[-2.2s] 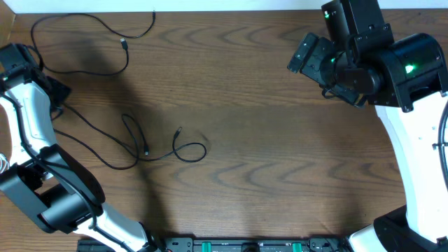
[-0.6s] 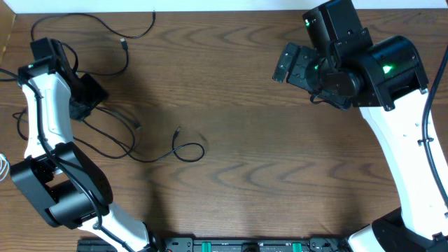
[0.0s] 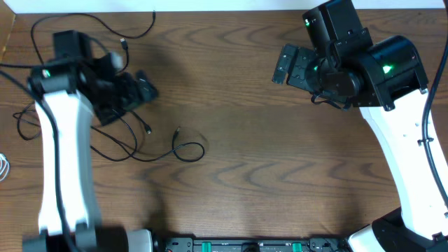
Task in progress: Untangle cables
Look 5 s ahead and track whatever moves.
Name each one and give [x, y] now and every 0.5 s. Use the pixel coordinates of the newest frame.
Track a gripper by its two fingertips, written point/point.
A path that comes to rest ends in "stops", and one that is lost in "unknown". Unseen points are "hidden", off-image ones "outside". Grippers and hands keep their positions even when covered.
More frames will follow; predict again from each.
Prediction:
long black cable: [107, 134] [107, 134] [107, 134] [105, 133] [89, 128] [87, 129] [89, 130] [91, 132] [91, 132] [90, 129] [78, 122]
robot's left gripper: [125, 110]/[154, 92] [160, 132]/[196, 135] [167, 140]/[193, 149] [181, 138]/[182, 139] [132, 89]/[134, 89] [86, 105]/[87, 103] [83, 115]/[96, 87] [108, 126]/[132, 100] [128, 131]/[151, 117] [132, 112]/[133, 111] [100, 100]/[101, 99]

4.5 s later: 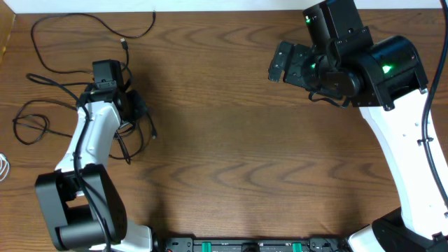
long black cable: [90, 129] [78, 122] [75, 114] [78, 115] stops
robot's left gripper: [132, 112]/[133, 111] [100, 100]/[101, 99] [93, 94]/[107, 78] [105, 96]/[133, 72] [179, 126]/[216, 122] [173, 125]/[211, 121] stops
robot's right gripper: [272, 66]/[313, 79] [273, 69]/[314, 81] [273, 70]/[315, 83] [278, 72]/[320, 84] [300, 97]/[348, 105] [331, 148]/[381, 157] [330, 150]/[379, 161] [345, 122]/[390, 138] [351, 121]/[393, 126] [347, 135]/[384, 141] [341, 139]/[381, 140]

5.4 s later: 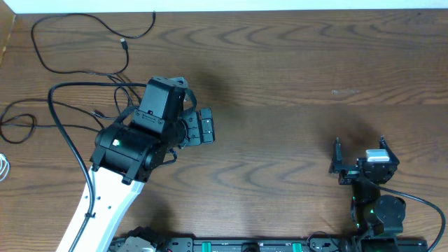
robot's left gripper: [173, 125]/[211, 121] [173, 125]/[211, 121] [173, 125]/[211, 121] [173, 125]/[211, 121] [171, 125]/[209, 121] [150, 143]/[188, 137] [124, 166]/[163, 161] [124, 144]/[164, 145] [123, 136]/[162, 138] [132, 141]/[168, 142] [130, 142]/[166, 141]

